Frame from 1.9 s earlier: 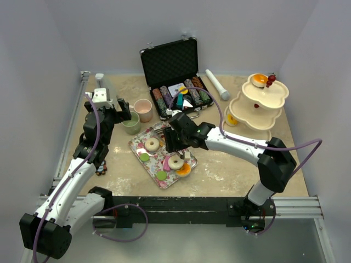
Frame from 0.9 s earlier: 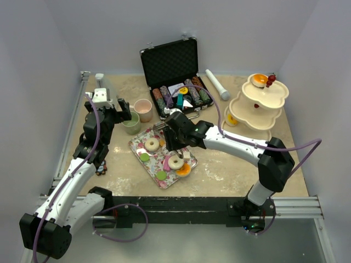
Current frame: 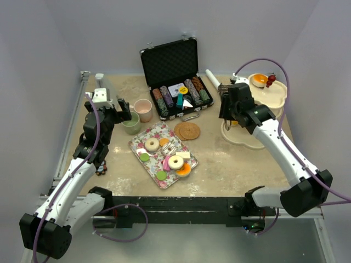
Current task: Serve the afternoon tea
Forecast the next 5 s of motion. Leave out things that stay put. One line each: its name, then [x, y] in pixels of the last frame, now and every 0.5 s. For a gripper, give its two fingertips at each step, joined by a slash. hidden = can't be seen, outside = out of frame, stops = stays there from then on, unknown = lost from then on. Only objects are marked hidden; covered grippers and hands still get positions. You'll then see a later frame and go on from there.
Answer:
metal serving tongs: [225, 107] [235, 110] [241, 111] [240, 111] [231, 108] [204, 114] [171, 142] [164, 152] [165, 153] [169, 151] [192, 127]
chocolate layer cake slice: [224, 89] [235, 93] hidden hidden hidden [235, 99] stops
cream donut: [152, 144] [152, 144] [152, 144] [152, 144] [152, 144] [152, 144] [152, 144] [152, 144] [152, 144] [156, 140] [185, 113]
robot's right gripper: [221, 112]/[229, 113] [231, 114]/[239, 115] [236, 116]/[245, 117] [234, 116]/[248, 118] [225, 114]/[236, 114] [199, 119]/[209, 117] [168, 150]/[178, 145] [162, 160]/[173, 153] [163, 163]/[173, 156] [165, 159]/[172, 154] [183, 135]/[191, 132]

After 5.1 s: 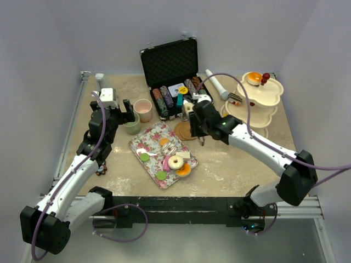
metal serving tongs: [195, 124] [213, 127] [218, 127] [225, 131] [229, 134] [229, 135] [228, 134] [213, 137] [196, 149] [186, 154] [181, 157]
cream donut: [189, 108] [213, 112] [220, 114] hidden hidden hidden hidden hidden [227, 125] stops
robot's left gripper: [111, 106]/[132, 105] [111, 105]/[132, 105] [110, 106]/[131, 106] [114, 107]/[135, 108] [117, 106]/[138, 107] [120, 107]/[141, 109] [122, 107]/[142, 109] stops
robot's right gripper: [191, 131]/[199, 130] [209, 131]/[217, 132] [213, 131]/[221, 133] [221, 134]/[229, 136] [224, 139]/[232, 141] [223, 138]/[234, 142] [222, 137]/[233, 140] [207, 142]/[218, 142] [192, 155]/[203, 152] [181, 165]/[193, 160] [178, 167]/[189, 161]

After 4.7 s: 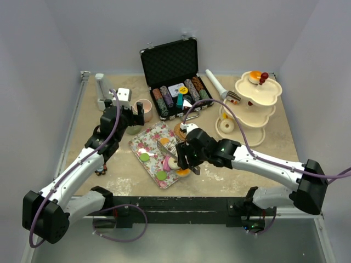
metal serving tongs: [181, 157] [180, 158] [180, 157] [197, 141] [212, 140] [225, 140] [233, 139] [235, 138] [237, 137] [232, 137] [215, 143]
chocolate-striped white donut: [169, 148] [170, 148] [171, 144] [192, 125] hidden hidden hidden hidden hidden hidden hidden
robot's right gripper: [179, 164]/[190, 159] [177, 168]/[188, 162] [178, 164]/[187, 159] [191, 147]/[201, 146] [210, 143]/[219, 143] [220, 144]/[229, 147] [226, 142]/[235, 145] [228, 142]/[238, 146] [226, 141]/[241, 147] [225, 139]/[239, 143] [213, 145]/[224, 145]

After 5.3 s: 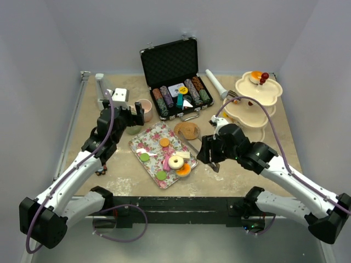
metal serving tongs: [202, 151] [195, 165] [192, 174] [192, 165] [216, 121] [237, 97] [244, 100] [245, 102] [242, 100] [226, 96] [184, 137]
cream donut: [175, 162] [175, 162] [175, 162] [178, 151] [211, 102] [239, 73] [247, 76] [249, 79] [250, 82] hidden [250, 83]
robot's right gripper: [198, 157]/[208, 154] [191, 173]/[202, 169] [188, 181]/[200, 176] [189, 175]/[198, 171] [209, 118]/[219, 119] [232, 99]/[242, 101] [239, 103]/[249, 104] [238, 105]/[251, 107] [237, 102]/[252, 104] [219, 99]/[232, 98] [175, 163]/[185, 157]

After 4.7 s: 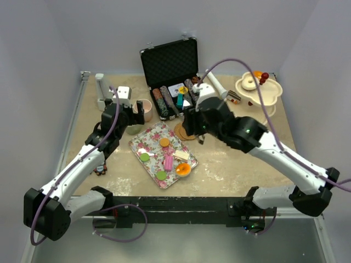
metal serving tongs: [190, 116] [179, 157] [176, 174] [178, 174] [180, 175] [180, 176] [180, 177] [178, 171] [193, 146] [220, 116] [230, 115]
pink roll cake: [168, 163] [168, 163] [169, 161] [169, 158] [170, 156] [170, 159] [170, 161] [168, 154] [186, 126] [219, 93] [231, 93]
robot's right gripper: [184, 124]/[196, 120] [172, 173]/[183, 168] [174, 180]/[184, 176] [175, 182]/[184, 179] [177, 182]/[186, 179] [177, 184]/[186, 181] [175, 187]/[185, 184] [177, 185]/[185, 183] [188, 140]/[195, 140] [218, 121]/[224, 121] [229, 120]/[236, 120]

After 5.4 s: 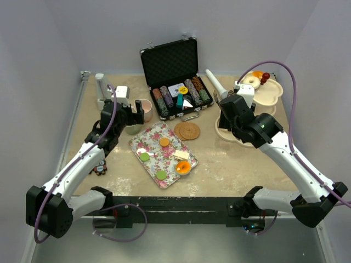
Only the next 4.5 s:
metal serving tongs: [227, 116] [225, 115] [210, 128] [191, 153] [190, 161] [191, 166] [191, 166] [187, 160] [192, 164] [194, 166]
robot's right gripper: [226, 119]/[241, 121] [225, 118]/[237, 119] [207, 128]/[216, 127] [192, 159]/[201, 156] [191, 169]/[200, 164] [192, 171]/[199, 167] [191, 168]/[197, 165] [189, 161]/[194, 159] [193, 171]/[202, 167] [195, 173]/[205, 168]

